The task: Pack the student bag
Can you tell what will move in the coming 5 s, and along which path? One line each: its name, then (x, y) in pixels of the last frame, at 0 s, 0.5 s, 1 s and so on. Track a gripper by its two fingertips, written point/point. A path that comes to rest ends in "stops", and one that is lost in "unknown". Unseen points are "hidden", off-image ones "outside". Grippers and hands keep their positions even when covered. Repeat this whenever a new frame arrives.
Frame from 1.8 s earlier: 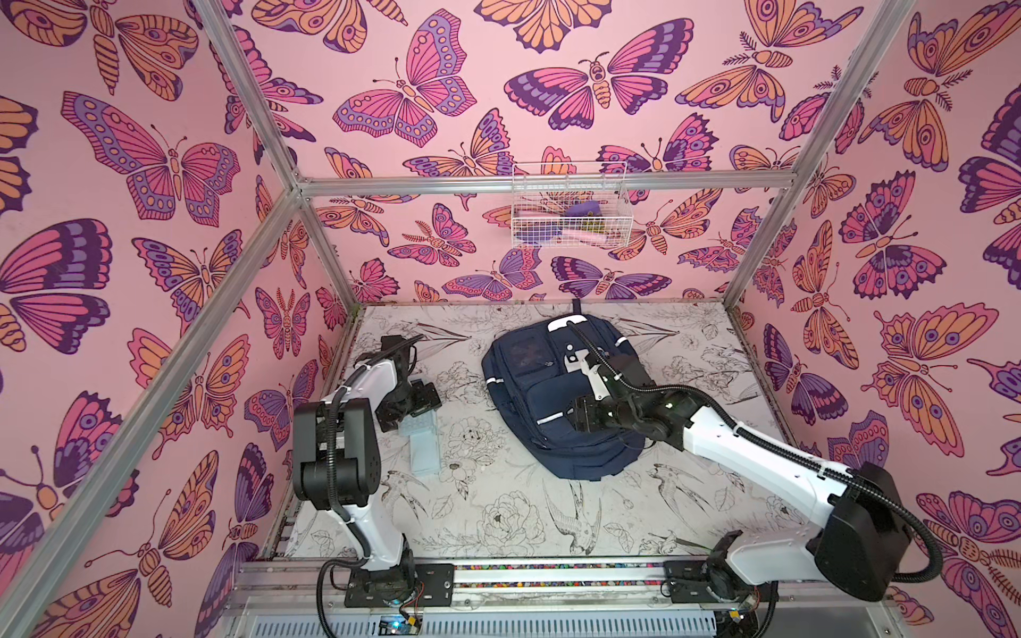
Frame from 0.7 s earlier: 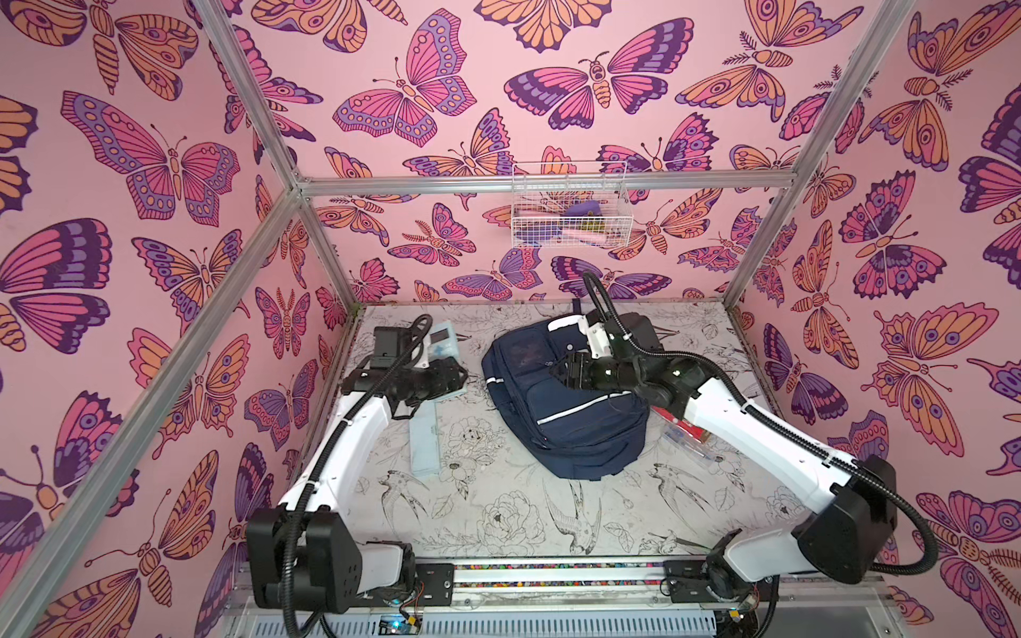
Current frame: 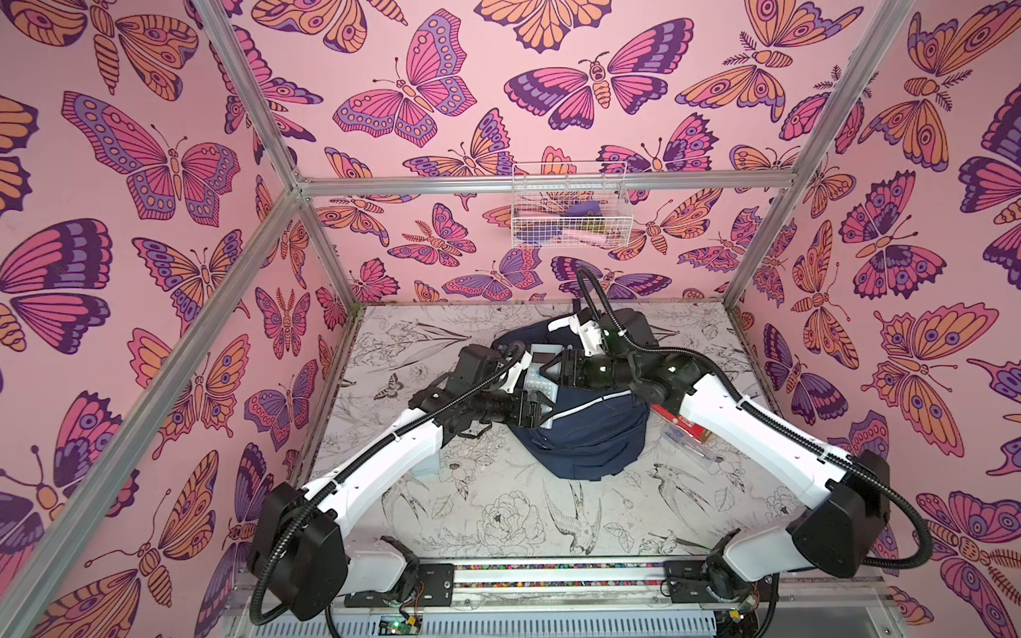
light blue calculator: (544, 373) (545, 372) (548, 370) (561, 373) (637, 380) (687, 390) (677, 398) (622, 396) (586, 397) hidden hidden
robot's left gripper: (528, 405)/(554, 409) (530, 404)/(557, 408) (532, 403)/(559, 407) (535, 404)/(566, 410) (548, 405)/(580, 419) (582, 408)/(606, 428) (589, 410)/(590, 410) (555, 377)/(556, 377) (558, 375)/(559, 375) (555, 378)/(556, 378) (507, 384)/(542, 391)
robot's right gripper: (540, 370)/(556, 374) (548, 385)/(557, 387) (550, 386)/(555, 388) (554, 385)/(559, 387) (619, 371)/(624, 374) (691, 395)/(696, 400) (687, 398)/(691, 403) (634, 389)/(637, 393) (570, 388)/(574, 394) (583, 385)/(596, 399) (644, 376)/(665, 391)

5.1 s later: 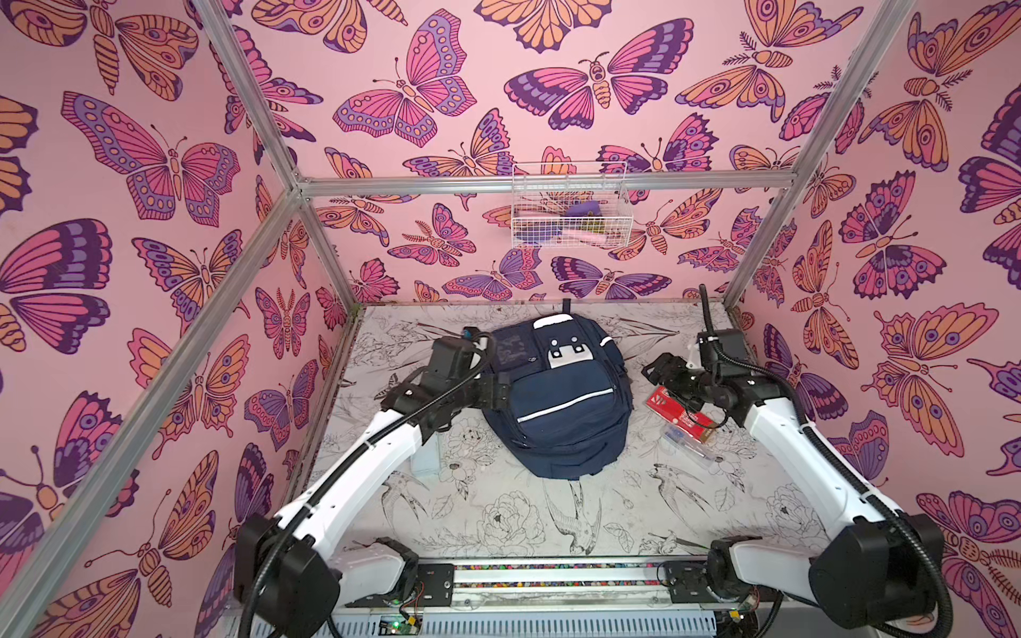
pale blue pencil case: (424, 437) (424, 437) (424, 437) (429, 434) (434, 431) (488, 391) (501, 392) (502, 392) (527, 383) (612, 373) (672, 392)
robot's left gripper: (477, 380)/(516, 384) (403, 448)/(442, 432) (402, 426)/(437, 410) (409, 427)/(440, 417) (418, 416)/(441, 408) (469, 376)/(489, 362) (484, 377)/(503, 362) (485, 377)/(505, 361) (482, 368)/(511, 349) (515, 366)/(549, 366) (568, 406)/(592, 426)
robot's right gripper: (644, 371)/(667, 389) (643, 386)/(670, 410) (625, 391)/(645, 410) (609, 396)/(627, 411) (565, 417)/(586, 423) (508, 415)/(527, 411) (507, 414)/(522, 411) (508, 412)/(515, 411) (527, 407)/(534, 407) (625, 388)/(632, 392) (673, 413)/(681, 419)

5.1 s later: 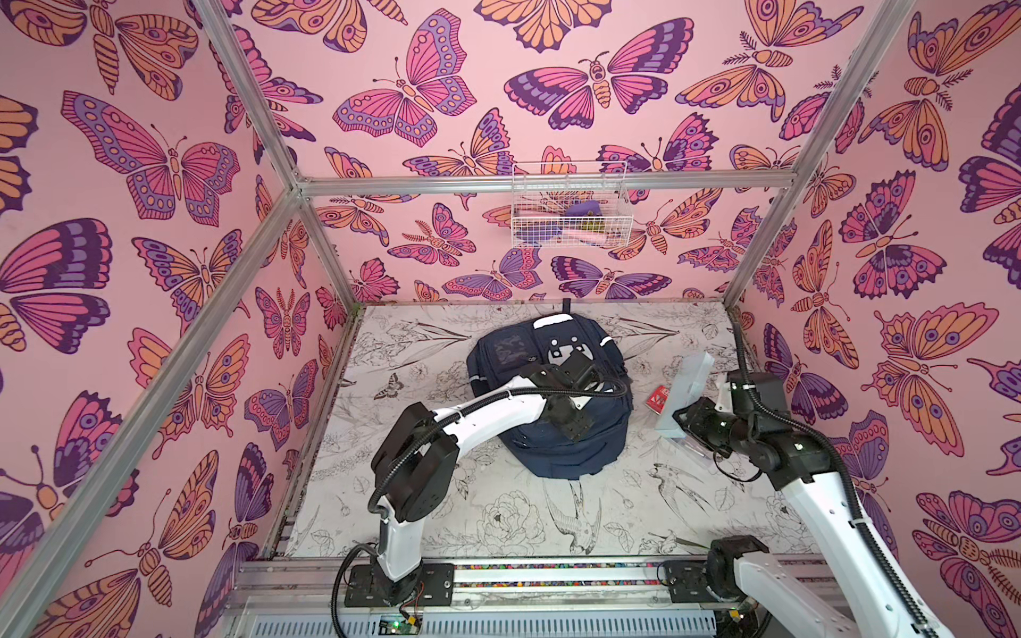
navy blue backpack: (550, 394) (550, 394) (551, 394) (553, 394) (554, 394) (557, 392) (557, 392) (557, 392) (557, 392) (559, 385) (562, 376)
pale blue pencil case: (684, 396) (686, 397) (667, 404) (630, 410) (600, 405) hidden hidden hidden hidden hidden hidden
robot's left gripper: (565, 412)/(586, 431) (566, 418)/(581, 433) (571, 422)/(572, 423) (564, 389)/(565, 390) (565, 388)/(566, 388) (568, 388)/(568, 388) (556, 386)/(574, 389) (514, 417)/(535, 416) (523, 426)/(539, 419) (543, 401)/(543, 400) (551, 380)/(551, 379)
robot's right gripper: (675, 415)/(682, 421) (677, 418)/(684, 424) (666, 417)/(672, 424) (627, 430)/(632, 437) (588, 406)/(593, 412) (558, 391)/(563, 397) (611, 413)/(633, 426) (621, 430)/(643, 435) (580, 441)/(598, 439) (555, 443)/(570, 440) (550, 430)/(565, 431)

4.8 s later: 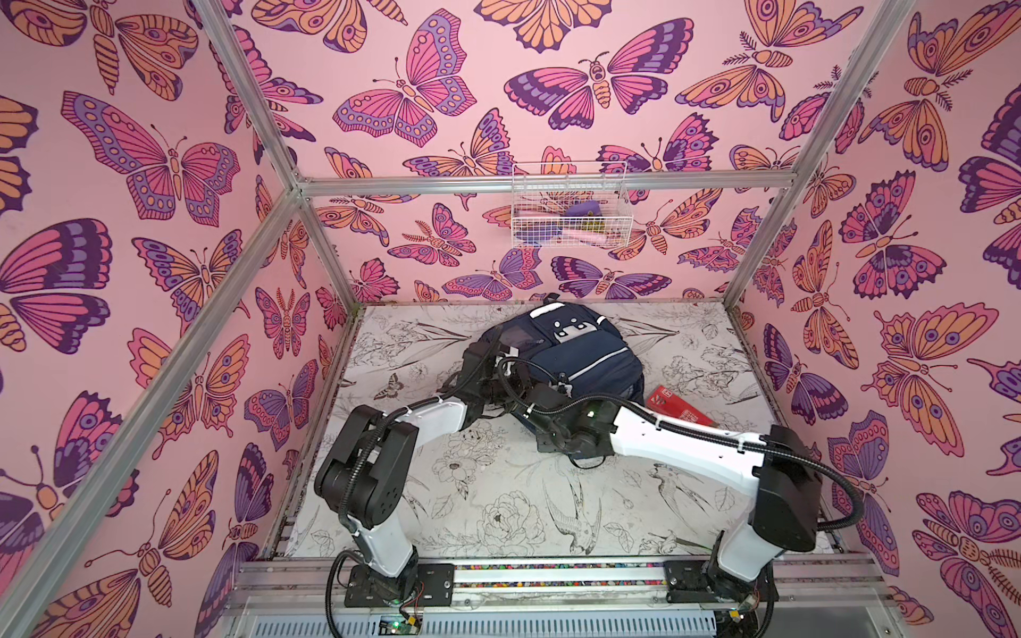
navy blue backpack: (562, 376) (563, 376) (563, 374) (563, 373) (564, 373) (565, 374) (562, 378) (537, 382) (529, 384) stops
robot's left gripper: (548, 387)/(549, 386) (552, 376)/(552, 375) (552, 376)/(553, 376) (553, 376)/(554, 376) (553, 382)/(554, 381) (552, 386)/(552, 385) (543, 396)/(544, 395) (494, 381)/(495, 380) (469, 413)/(483, 397) (507, 428)/(520, 409) (513, 417)/(516, 413)
robot's right gripper: (547, 434)/(559, 433) (556, 425)/(570, 426) (555, 410)/(572, 413) (566, 411)/(575, 412) (569, 416)/(572, 417) (569, 420)/(570, 420) (593, 430)/(594, 431) (580, 420)/(582, 420) (532, 433)/(533, 433) stops

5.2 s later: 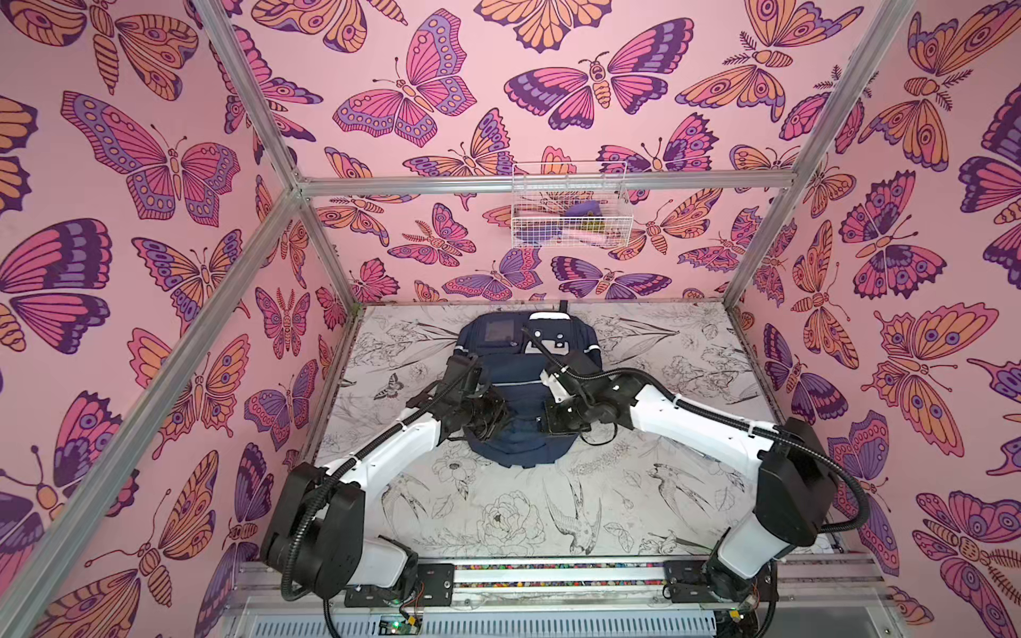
robot's left gripper: (514, 414)/(515, 413) (509, 416)/(510, 416) (509, 416)/(510, 416) (510, 416)/(511, 416) (495, 416)/(495, 416) (496, 424)/(497, 423) (506, 421)/(533, 403) (514, 415)/(548, 416) (518, 409)/(549, 433) (519, 410)/(535, 423) (525, 414)/(529, 417)
robot's right gripper: (537, 428)/(538, 428) (585, 403)/(586, 403) (589, 384)/(590, 384) (587, 381)/(588, 381) (589, 388)/(590, 388) (588, 385)/(595, 383) (605, 378)/(626, 378) (587, 377)/(603, 384) (575, 379)/(591, 389) (571, 364)/(584, 375) (568, 368)/(580, 379)

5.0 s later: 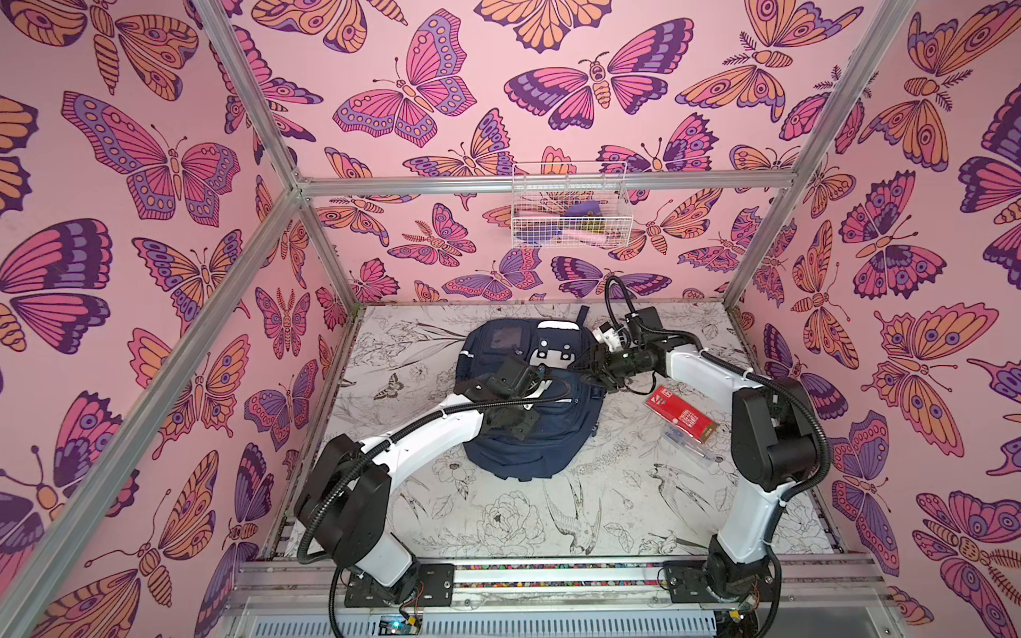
robot's left gripper: (525, 414)/(529, 417) (526, 410)/(527, 411) (526, 411)/(527, 411) (526, 411)/(527, 411) (527, 411)/(528, 412) (528, 412)/(529, 413) (528, 414)/(529, 414) (529, 414)/(529, 415) (537, 418)/(538, 418) (480, 393)/(503, 385) (473, 417)/(487, 403)
robot's right gripper: (568, 368)/(580, 379) (567, 380)/(576, 391) (572, 388)/(578, 396) (577, 397)/(582, 404) (570, 399)/(579, 406) (573, 409)/(584, 410) (570, 412)/(579, 409) (576, 410)/(577, 410) (570, 420)/(571, 420) (566, 429)/(567, 428) (565, 431)/(567, 431)

